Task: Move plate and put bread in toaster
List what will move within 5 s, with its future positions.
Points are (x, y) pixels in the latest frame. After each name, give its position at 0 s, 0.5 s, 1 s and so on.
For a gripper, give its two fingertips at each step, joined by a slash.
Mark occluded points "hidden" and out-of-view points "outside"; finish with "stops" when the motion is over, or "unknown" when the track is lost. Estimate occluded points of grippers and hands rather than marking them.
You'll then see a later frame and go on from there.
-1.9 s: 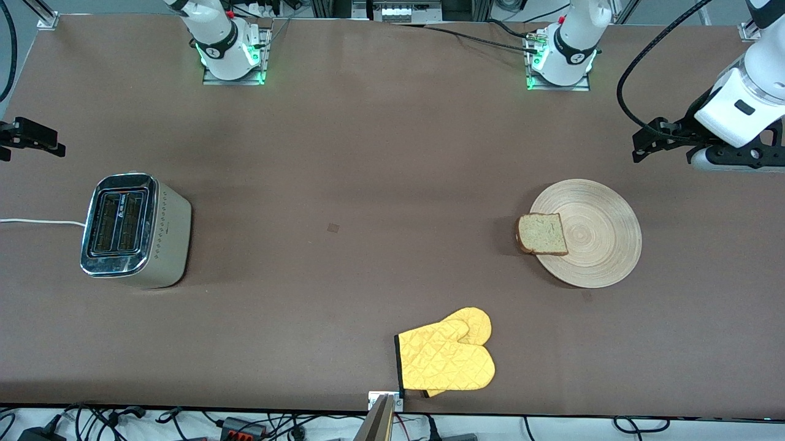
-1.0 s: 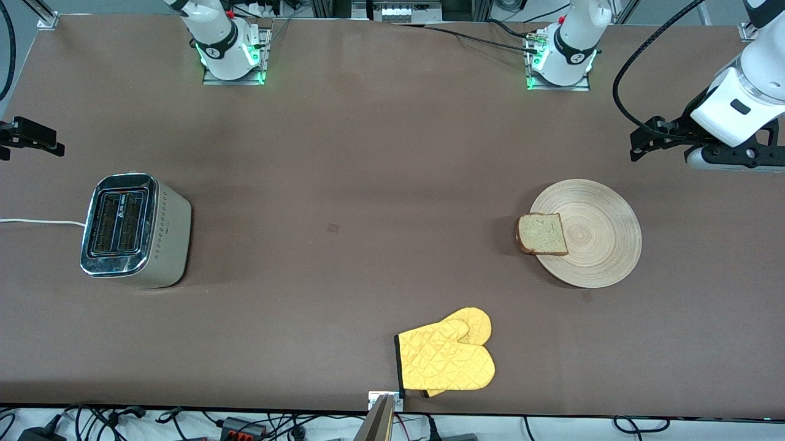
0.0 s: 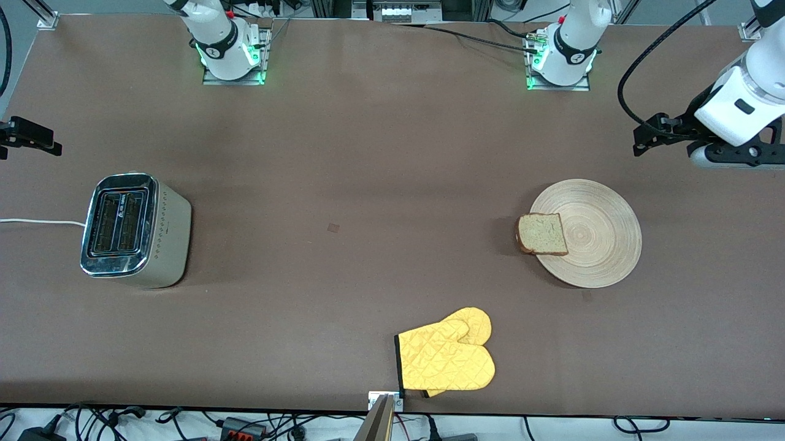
round wooden plate: (585, 233) (585, 233) (585, 233) (585, 233) (585, 233) (585, 233) (584, 233) (552, 231) (495, 228) (406, 222) (344, 203)
slice of bread: (541, 234) (541, 234) (541, 234) (541, 234) (541, 234) (541, 234) (539, 234) (505, 230) (447, 223) (359, 220) (300, 206)
robot's left gripper: (636, 150)/(686, 151) (632, 136)/(679, 135) (671, 168)/(710, 168) (670, 187)/(686, 189) (661, 214)/(666, 223) (638, 230)/(642, 239) (625, 237)/(626, 239) (609, 242)/(609, 243) (535, 240)/(535, 241) (448, 233)/(449, 234) (380, 208)/(381, 209)

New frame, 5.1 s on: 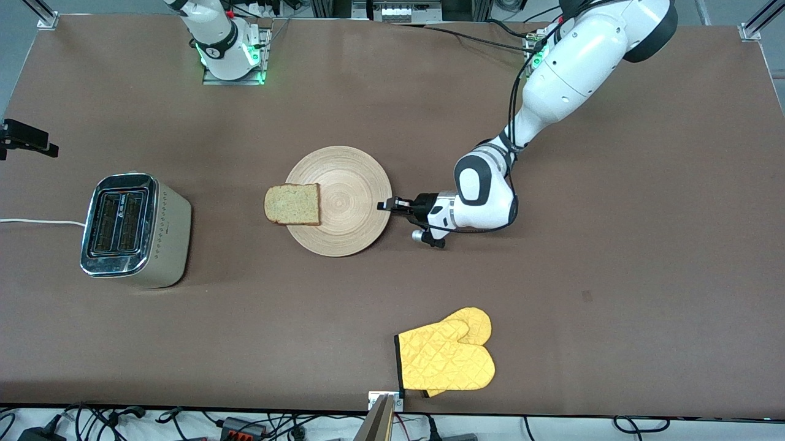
robot's left gripper: (378, 207)/(379, 208) (377, 214)/(386, 216) (430, 221)/(437, 225) (519, 196)/(535, 206) (577, 168)/(611, 183) (621, 178)/(667, 191) (661, 162)/(713, 169) (679, 146)/(731, 151) (675, 144)/(727, 149) stops
robot's right gripper: (17, 157)/(63, 154) (17, 157)/(63, 154) (18, 157)/(63, 154) (25, 153)/(69, 150) (57, 146)/(99, 139) (87, 152)/(126, 142) (86, 157)/(123, 149) (124, 174)/(155, 165) (168, 194)/(197, 186) (209, 189)/(236, 185) (244, 195)/(269, 189)

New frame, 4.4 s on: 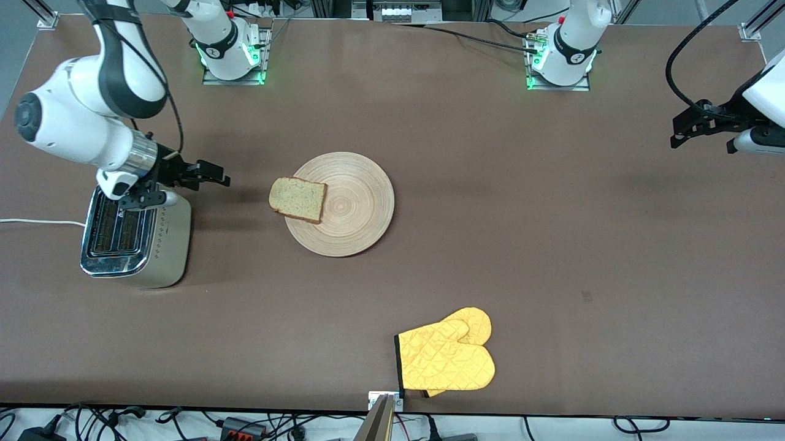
slice of bread: (298, 200) (298, 200) (298, 200) (298, 200) (299, 200) (300, 200) (300, 202) (290, 211) (207, 180) (120, 168) (96, 196)
robot's right gripper: (204, 188)/(232, 184) (239, 195)/(266, 190) (257, 197)/(278, 190) (264, 200)/(282, 193) (272, 200)/(287, 193) (280, 199)/(285, 196) (282, 200)/(283, 199) (272, 209)/(274, 208) (194, 186)/(196, 185) (94, 162)/(98, 162) (70, 200)/(74, 200)

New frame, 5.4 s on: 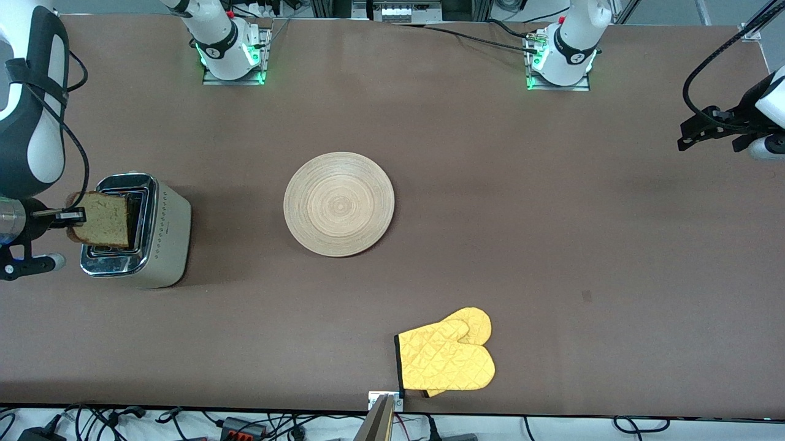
slice of bread: (99, 219) (106, 222) (123, 218) (131, 218) stops
robot's right gripper: (82, 222)/(86, 221) (90, 226)/(94, 225) (99, 228)/(108, 227) (92, 228)/(128, 222) (59, 188)/(100, 180) (54, 186)/(96, 178) (50, 187)/(94, 179) (29, 188)/(76, 182) (35, 157)/(86, 154) (47, 161)/(95, 160) (45, 161)/(94, 161)

